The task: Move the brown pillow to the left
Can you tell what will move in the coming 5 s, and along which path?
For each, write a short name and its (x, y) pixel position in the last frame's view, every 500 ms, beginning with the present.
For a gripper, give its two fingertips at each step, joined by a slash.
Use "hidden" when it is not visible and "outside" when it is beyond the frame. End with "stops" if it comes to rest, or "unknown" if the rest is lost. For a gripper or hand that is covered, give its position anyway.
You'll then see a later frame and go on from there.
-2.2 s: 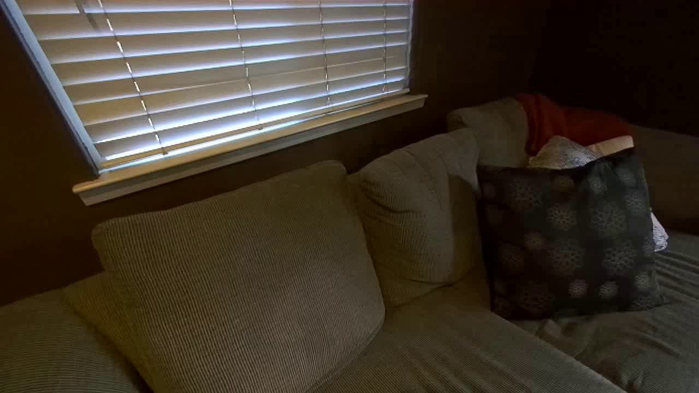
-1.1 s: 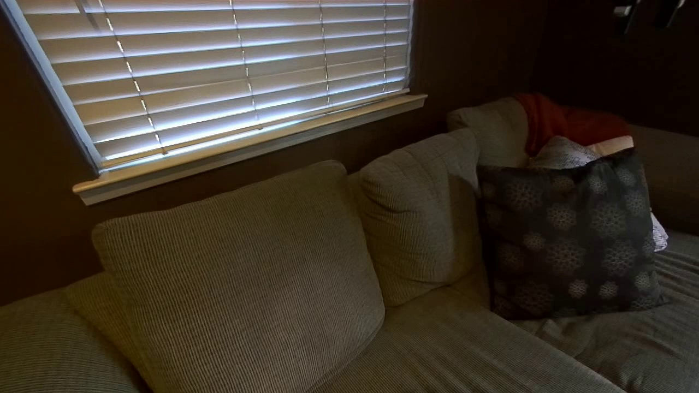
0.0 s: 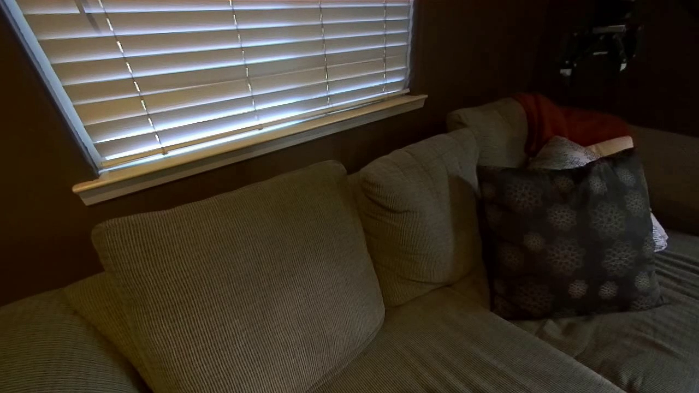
black robot gripper: (565, 88)/(614, 85) (541, 95)/(595, 97) (519, 107)/(566, 110) (517, 124)/(558, 127) (521, 143)/(562, 145) (523, 158)/(563, 160) (522, 168)/(560, 170) (522, 172)/(554, 172) (529, 173)/(544, 173) (536, 170)/(542, 170) (542, 169)/(547, 169)

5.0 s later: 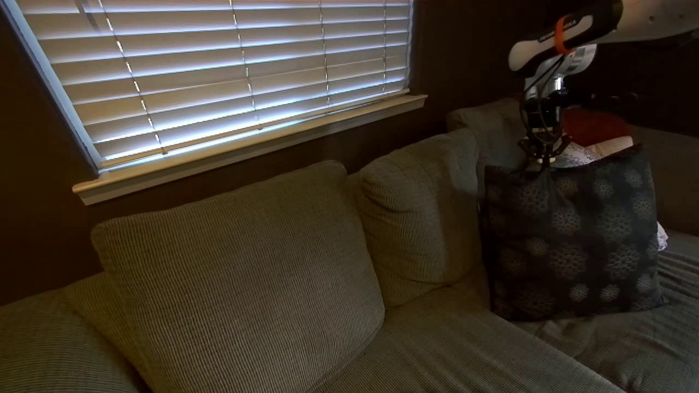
dark brown floral pillow: (572, 239) (575, 238) (578, 237) (580, 235) (580, 234) (578, 263) (583, 288) (564, 301) (525, 312) (490, 315) (459, 313)
black robot gripper: (542, 169)/(547, 169) (547, 169)/(553, 169) (560, 168)/(566, 167) (571, 167)/(577, 166) (579, 168)/(584, 166) (598, 168)/(605, 165) (602, 175)/(610, 173) (581, 185)/(589, 183) (548, 192)/(556, 192) (514, 200)/(522, 200) (480, 207)/(487, 208)

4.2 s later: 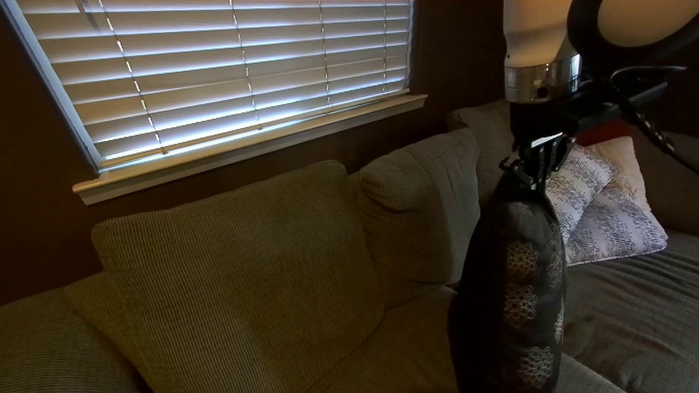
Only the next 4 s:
dark brown floral pillow: (509, 317) (478, 314) (447, 312) (409, 321) (366, 336) (339, 344) (325, 345) stops
black robot gripper: (535, 195)/(543, 195) (501, 203)/(508, 204) (466, 210)/(474, 212) (431, 215)/(441, 217) (395, 219)/(410, 219) (376, 198)/(407, 199) (378, 164)/(431, 165) (456, 138)/(511, 135) (516, 102)/(575, 103)

